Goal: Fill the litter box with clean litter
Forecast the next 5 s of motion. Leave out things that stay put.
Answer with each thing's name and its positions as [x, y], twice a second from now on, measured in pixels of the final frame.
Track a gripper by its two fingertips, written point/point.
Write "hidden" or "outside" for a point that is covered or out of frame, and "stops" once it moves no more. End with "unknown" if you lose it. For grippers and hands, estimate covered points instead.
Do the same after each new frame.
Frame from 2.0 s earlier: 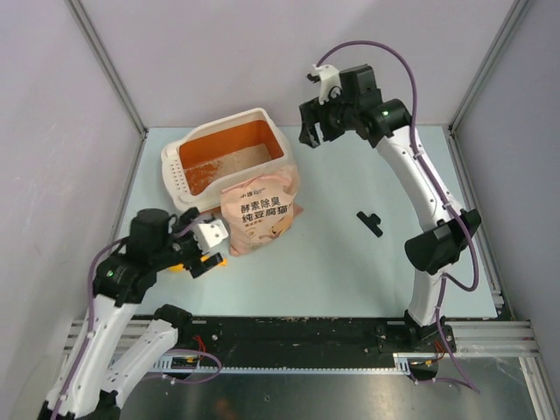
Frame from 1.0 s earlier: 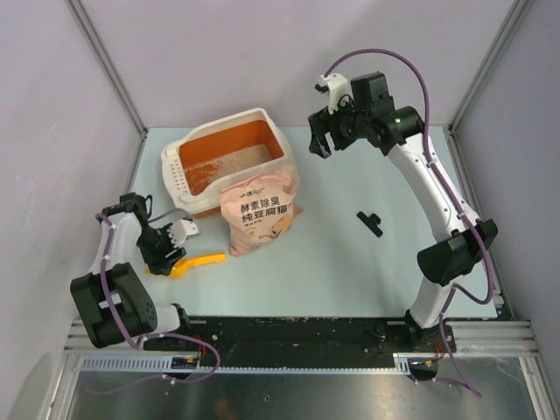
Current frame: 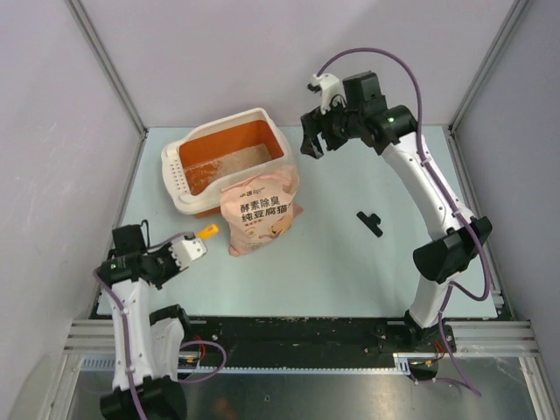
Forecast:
yellow plastic scoop: [183, 251] [218, 174] [248, 126] [256, 124] [263, 122] [277, 120] [304, 146] [305, 150] [298, 164] [294, 181] [291, 186]
robot's left gripper: [173, 269]/[173, 269] [195, 172]/[195, 172] [249, 154]/[249, 154] [254, 149]/[254, 149] [256, 150]/[256, 150] [247, 146]/[264, 173] [250, 164]/[264, 188] [260, 184]/[262, 187] [260, 188]/[260, 188] stops
robot's right gripper: [303, 150]/[321, 137] [295, 117]/[313, 109] [265, 117]/[282, 111] [256, 115]/[273, 111] [258, 116]/[264, 114] [274, 109]/[278, 107] [307, 131]/[311, 129] [307, 136]/[311, 133] [295, 150]/[300, 146] [285, 178]/[290, 175] [281, 185]/[286, 184]

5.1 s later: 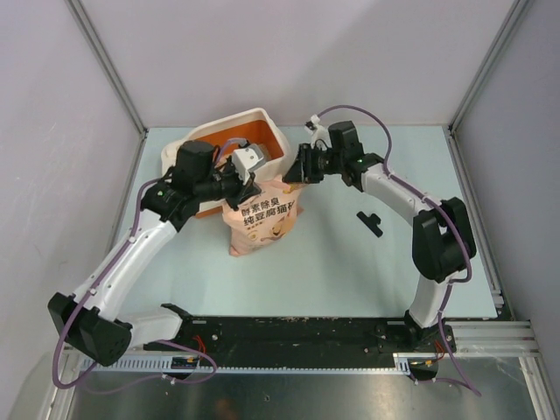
yellow plastic scoop: [291, 186] [298, 177] [301, 169] [298, 166] [294, 137] [266, 134] [265, 129] [293, 130] [292, 158] [284, 169] [282, 179]
robot's left gripper: [261, 190]/[261, 190] [255, 187]/[255, 187] [249, 187]/[249, 187] [239, 185]/[239, 185] [234, 186]/[234, 186] [234, 188]/[234, 188] [236, 198]/[236, 198] [239, 193]/[239, 193] stops
robot's right gripper: [282, 181]/[286, 181] [304, 156]/[306, 159] [307, 153]/[308, 158] [308, 150]/[309, 155] [306, 120]/[306, 124] [268, 121]/[270, 123] [256, 115]/[261, 112] [306, 100]/[309, 96] [292, 144]/[295, 141] [273, 159]/[277, 156] [276, 174]/[281, 170]

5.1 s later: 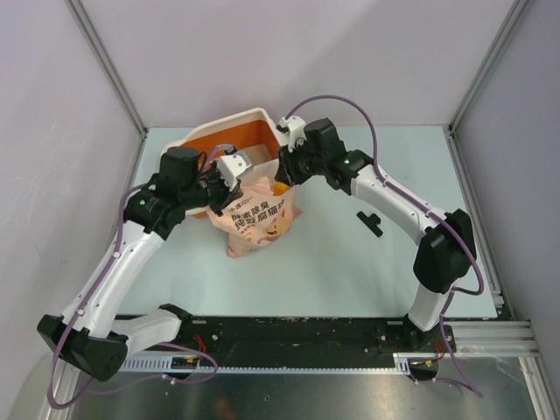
yellow plastic scoop: [283, 183] [280, 189] [277, 192] [283, 188] [292, 182] [301, 176] [304, 174] [305, 169] [306, 164] stops
robot's left gripper: [243, 193]/[243, 193] [246, 195]/[246, 195] [252, 198]/[252, 198] [247, 197]/[247, 197] [246, 196]/[246, 196] [248, 194]/[248, 194] [252, 191]/[252, 191] stops
robot's right gripper: [278, 177]/[283, 174] [277, 181]/[283, 178] [272, 190]/[276, 189] [290, 172]/[292, 175] [301, 166]/[302, 171] [308, 163]/[309, 167] [314, 160]/[315, 165] [312, 156]/[315, 161] [313, 145]/[316, 149] [322, 148]/[323, 153] [322, 146]/[323, 151]

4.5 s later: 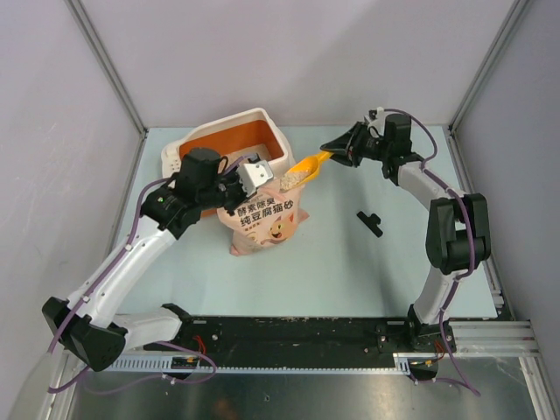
yellow plastic scoop: [310, 165] [309, 164] [308, 162] [305, 149] [268, 141] [239, 129] [249, 118] [310, 104] [297, 161] [290, 187] [287, 191]
robot's left gripper: [254, 192]/[254, 192] [252, 190]/[252, 190] [249, 188]/[249, 188] [246, 188]/[246, 188] [245, 188]/[245, 188] [245, 194]/[245, 194] [246, 206]/[246, 206] [248, 201]/[248, 201] [246, 198]/[246, 198] [251, 198]/[251, 198] [257, 198]/[257, 198]
robot's right gripper: [322, 149]/[323, 153] [322, 146]/[323, 151] [322, 145]/[323, 149] [318, 133]/[318, 137] [283, 117]/[284, 121] [242, 115]/[245, 114] [241, 112]/[245, 107] [311, 87]/[315, 83] [292, 152]/[295, 149] [283, 185]/[289, 183] [279, 189]/[284, 187]

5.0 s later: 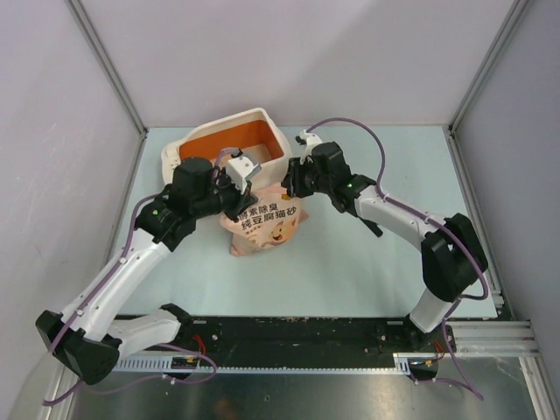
yellow plastic scoop: [287, 192] [286, 186] [293, 177] [301, 174] [308, 172] [311, 171] [311, 171] [312, 170] [312, 164] [312, 158] [314, 158]
robot's right gripper: [278, 189]/[284, 188] [278, 182]/[283, 184] [294, 166]/[296, 170] [308, 155]/[310, 159] [320, 157]/[322, 161] [323, 155]/[324, 159] [323, 157]/[324, 162] [324, 155]/[324, 160] [325, 148]/[325, 153] [324, 141]/[324, 146] [326, 141]/[326, 146]

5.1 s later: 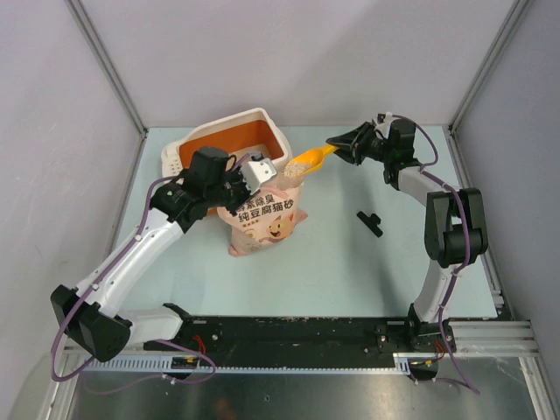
yellow plastic scoop: [315, 157] [308, 161] [311, 151] [266, 128] [240, 131] [262, 113] [311, 98] [293, 156] [287, 180] [283, 189] [286, 190]
robot's left gripper: [253, 195]/[253, 195] [252, 195]/[252, 195] [249, 196]/[249, 196] [249, 201]/[249, 201] [247, 212]/[247, 212] [246, 216]/[246, 216] [246, 205]/[246, 205] [241, 200]/[241, 200] [245, 202]/[245, 202] [250, 206]/[250, 206] [252, 207]/[252, 207]
robot's right gripper: [327, 142]/[327, 147] [320, 144]/[321, 149] [322, 136]/[322, 141] [279, 112]/[280, 117] [241, 116]/[246, 115] [254, 106]/[259, 102] [315, 83]/[319, 79] [290, 141]/[293, 139] [283, 178]/[288, 176] [278, 187]/[284, 186] [284, 186]/[288, 187]

